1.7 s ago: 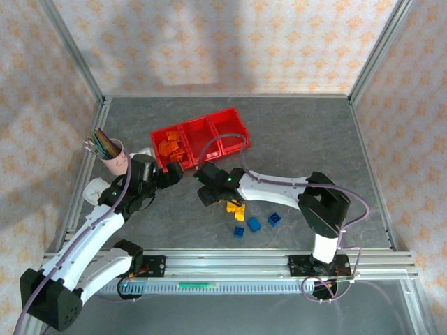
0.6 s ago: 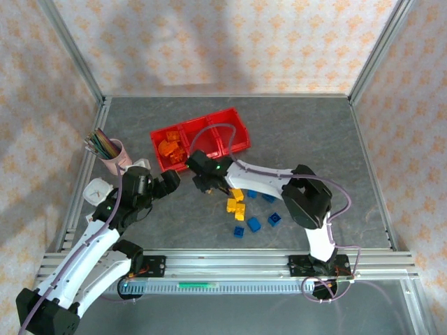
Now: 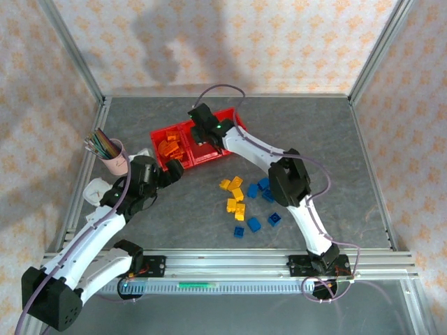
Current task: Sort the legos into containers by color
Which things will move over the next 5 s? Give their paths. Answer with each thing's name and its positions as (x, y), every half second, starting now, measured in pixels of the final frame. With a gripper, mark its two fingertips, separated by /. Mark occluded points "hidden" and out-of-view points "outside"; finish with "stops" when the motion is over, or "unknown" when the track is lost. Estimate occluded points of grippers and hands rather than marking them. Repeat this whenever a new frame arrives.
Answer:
yellow curved brick: (225, 184) (225, 184) (225, 184) hidden hidden hidden hidden hidden hidden (196, 149) (196, 149)
robot's left gripper: (156, 176)/(177, 165) (156, 174)/(177, 163) (166, 182)/(187, 174) (172, 189)/(192, 181) (169, 188)/(189, 179) (166, 189)/(186, 180) (166, 189)/(186, 180) (164, 180)/(186, 170) (163, 177)/(185, 168) (172, 178)/(194, 171) (182, 186)/(204, 180)
robot's right gripper: (198, 133)/(203, 132) (200, 138)/(213, 134) (221, 162)/(240, 161) (219, 179)/(236, 179) (214, 182)/(226, 181) (215, 182)/(221, 182) (214, 176)/(219, 175) (203, 134)/(209, 134) (193, 135)/(205, 134) (210, 142)/(227, 141) (229, 174)/(248, 175)

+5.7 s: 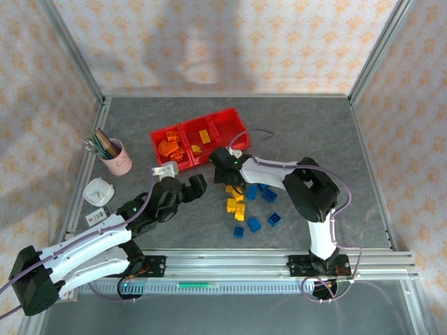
long yellow brick: (231, 186) (231, 186) (230, 187) (218, 163) (207, 143) stops
small yellow brick: (237, 194) (237, 194) (237, 194) (237, 194) (237, 194) (237, 194) (237, 194) (237, 194) (237, 194) (237, 194) (227, 180)
robot's left gripper: (180, 184)/(201, 177) (175, 184)/(196, 176) (175, 184)/(196, 176) (170, 184)/(192, 176) (159, 177)/(181, 167) (163, 178)/(185, 169) (176, 183)/(198, 176) (179, 187)/(200, 180) (179, 187)/(200, 179) (179, 187)/(199, 180) (171, 183)/(193, 175)
robot's right gripper: (221, 177)/(238, 178) (218, 180)/(232, 179) (222, 181)/(231, 180) (217, 171)/(225, 170) (200, 132)/(209, 131) (203, 138)/(217, 136) (224, 165)/(240, 163) (226, 190)/(242, 186) (230, 190)/(241, 188) (233, 191)/(241, 189) (221, 166)/(229, 165)

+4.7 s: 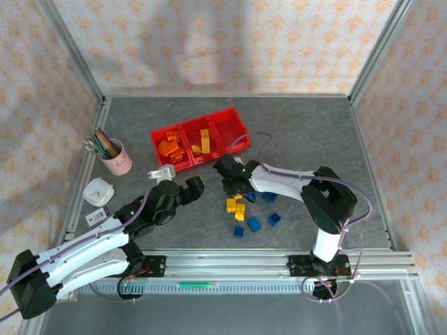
small yellow brick: (237, 193) (221, 171) (205, 149) stops
small yellow brick: (231, 205) (231, 205) (231, 205) (231, 205) (231, 205) (231, 205) (230, 205) (230, 206) (228, 204) (218, 171) (205, 145)
robot's left gripper: (178, 187)/(199, 180) (164, 178)/(186, 169) (161, 175)/(183, 166) (166, 175)/(187, 166) (184, 186)/(205, 181) (190, 193)/(211, 189) (187, 194)/(207, 189) (184, 195)/(204, 189) (182, 195)/(203, 189) (178, 186)/(199, 180) (169, 175)/(191, 168)
robot's right gripper: (232, 188)/(240, 187) (211, 150)/(218, 149) (193, 128)/(206, 126) (201, 132)/(218, 130) (228, 175)/(247, 173) (229, 200)/(247, 199) (226, 204)/(239, 203) (223, 201)/(234, 199) (224, 199)/(231, 197) (215, 166)/(222, 165) (202, 135)/(208, 134)

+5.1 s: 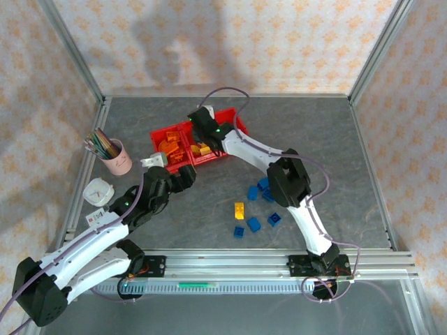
yellow stepped brick: (239, 211) (239, 211) (239, 211) (239, 211) (239, 211) (239, 211) (233, 205) hidden (205, 139) stops
robot's left gripper: (168, 175)/(190, 168) (168, 174)/(190, 167) (177, 180)/(198, 174) (187, 193)/(207, 188) (187, 194)/(206, 189) (185, 195)/(204, 189) (182, 195)/(202, 189) (171, 183)/(192, 175) (162, 175)/(183, 166) (164, 174)/(185, 165) (169, 176)/(190, 168)
robot's right gripper: (198, 132)/(205, 132) (197, 132)/(211, 130) (216, 150)/(233, 148) (227, 190)/(246, 188) (232, 207)/(248, 207) (235, 208)/(245, 207) (229, 201)/(237, 200) (212, 158)/(219, 158) (201, 131)/(208, 131) (197, 129)/(209, 127) (212, 134)/(228, 133)

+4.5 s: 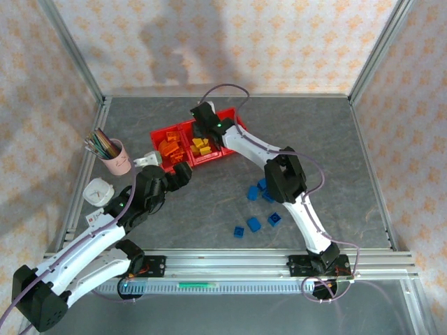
blue brick: (253, 193) (253, 193) (253, 193) (253, 193) hidden hidden hidden hidden hidden hidden (234, 135)
robot's left gripper: (164, 174)/(185, 165) (170, 176)/(190, 168) (184, 184)/(204, 179) (193, 187)/(213, 182) (192, 187)/(212, 182) (190, 186)/(210, 181) (185, 181)/(206, 176) (174, 171)/(195, 164) (174, 171)/(195, 164) (176, 170)/(196, 163) (188, 180)/(208, 175)
robot's right gripper: (197, 129)/(209, 127) (213, 134)/(229, 133) (237, 167)/(255, 166) (247, 189)/(264, 190) (244, 190)/(256, 190) (245, 189)/(252, 189) (233, 165)/(241, 165) (223, 134)/(230, 134) (222, 127)/(232, 128) (230, 132)/(245, 132) (253, 170)/(272, 171)

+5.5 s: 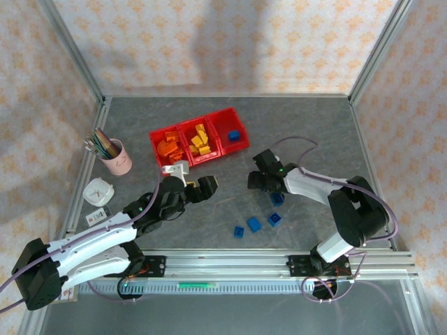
blue square brick: (264, 184) (256, 185) (253, 186) (247, 172) (237, 153) (228, 139) (219, 125) stops
robot's left gripper: (195, 183)/(214, 179) (193, 182)/(213, 177) (192, 181)/(212, 176) (191, 180)/(211, 175) (181, 171)/(200, 164) (181, 168)/(201, 162) (187, 171)/(206, 166) (202, 182)/(222, 179) stops
robot's right gripper: (254, 183)/(273, 185) (245, 180)/(261, 181) (249, 181)/(258, 181) (246, 173)/(253, 173) (230, 133)/(237, 133) (221, 120)/(233, 120) (241, 138)/(257, 139) (262, 178)/(282, 182) (265, 195)/(285, 200) (257, 194)/(271, 195) (261, 193)/(270, 193)

